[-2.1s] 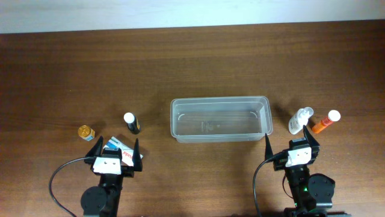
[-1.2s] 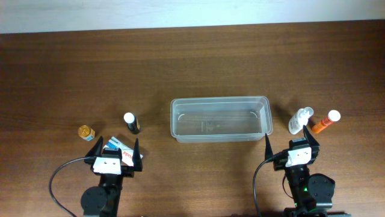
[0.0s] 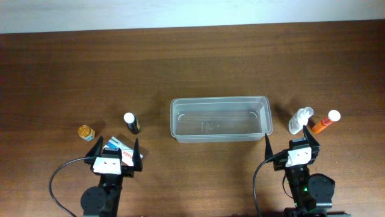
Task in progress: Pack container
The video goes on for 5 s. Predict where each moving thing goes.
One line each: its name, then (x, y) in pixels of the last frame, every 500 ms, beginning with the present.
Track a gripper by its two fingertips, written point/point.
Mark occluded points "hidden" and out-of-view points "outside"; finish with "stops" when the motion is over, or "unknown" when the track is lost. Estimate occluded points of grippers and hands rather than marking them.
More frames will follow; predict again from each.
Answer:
white spray bottle: (300, 121) (300, 121) hidden (300, 121) (300, 121) (300, 121) (300, 121) (302, 122) (301, 120) (287, 115) (264, 109)
robot's left gripper: (103, 137)/(136, 139) (101, 136)/(134, 137) (87, 125)/(122, 122) (95, 98)/(128, 99) (98, 98)/(130, 98) stops
robot's right gripper: (267, 135)/(299, 128) (269, 134)/(300, 130) (283, 120)/(316, 122) (294, 97)/(327, 103) (293, 108)/(322, 116) (291, 110)/(315, 116) (296, 114)/(309, 117) (299, 118)/(306, 120) (298, 117)/(302, 118) (286, 101)/(290, 101) (259, 103)/(264, 103)

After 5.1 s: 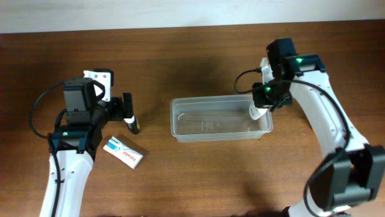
orange tube with white cap: hidden hidden (325, 122) (325, 122) (325, 122) (325, 122) (325, 122) (323, 121) (310, 118) (285, 115) (270, 116)
robot's right gripper: (258, 105)/(262, 105) (254, 108)/(261, 107) (251, 107)/(266, 107) (265, 80)/(286, 79) (336, 82)/(366, 97) (320, 112)/(343, 125) (323, 117)/(334, 123) (324, 117)/(329, 120) (320, 114)/(326, 117) (279, 111)/(286, 111) (269, 110)/(276, 110)

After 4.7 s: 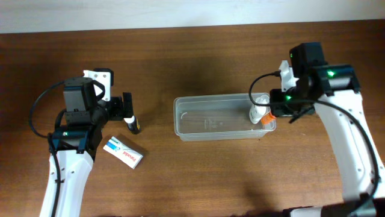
orange tube with white cap: (274, 115) (268, 117) (266, 118) stops
dark bottle with white cap: (132, 123) (132, 123) (132, 123) (132, 123) (132, 123) (132, 123) (132, 124) (140, 107) (169, 92) hidden hidden
robot's left gripper: (98, 95)/(129, 95) (97, 95)/(129, 95) (98, 95)/(129, 95) (98, 95)/(129, 95) (103, 102)/(134, 102) (112, 117)/(139, 114) (124, 121)/(134, 120) (127, 119)/(134, 118) (158, 84)/(166, 85) (216, 101)/(223, 103) (239, 100)/(245, 104)
robot's right gripper: (273, 111)/(279, 111) (267, 112)/(273, 111) (263, 115)/(275, 115) (262, 115)/(276, 113) (307, 91)/(335, 97) (308, 99)/(332, 107) stops

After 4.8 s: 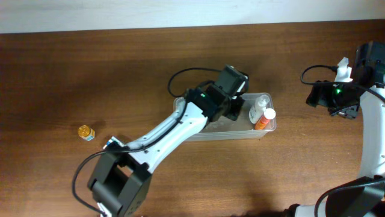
robot's left gripper: (231, 101)/(238, 104) (239, 104)/(245, 107) (235, 102)/(248, 109) (235, 101)/(249, 109) (202, 96)/(228, 109) (85, 110)/(118, 94) (60, 142)/(84, 121) (74, 144)/(96, 128) (83, 139)/(94, 131) (87, 133)/(97, 126) (156, 77)/(169, 76)

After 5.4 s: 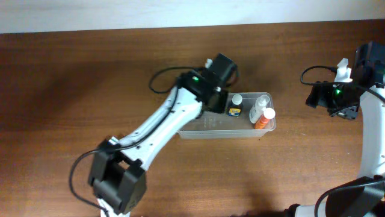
white Panadol box: (123, 153) (123, 153) (123, 153) (123, 153) (123, 153) (123, 153) (126, 149) (126, 139) hidden hidden (207, 119)
robot's left gripper: (205, 98)/(217, 101) (227, 117)/(238, 121) (232, 117)/(248, 125) (191, 102)/(212, 107) (115, 138)/(136, 117) (111, 161)/(128, 138) (123, 155)/(133, 143) (124, 143)/(130, 137) (155, 84)/(164, 85) (203, 100)/(209, 107) (200, 99)/(214, 123)

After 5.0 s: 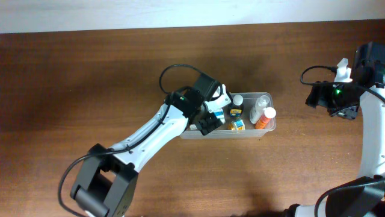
robot's left gripper: (200, 99)/(214, 123) (125, 56)/(158, 63) (90, 72)/(123, 69) (74, 92)/(114, 87) (83, 123)/(119, 118) (86, 139)/(122, 134) stops
robot's right gripper: (307, 102)/(330, 110) (279, 83)/(309, 84) (274, 74)/(304, 74) (291, 99)/(329, 98) (287, 150)/(322, 150) (286, 158)/(320, 158) (283, 134)/(317, 134) (275, 132)/(307, 130) (275, 132)/(307, 130) (272, 132)/(304, 129) (272, 132)/(303, 129)

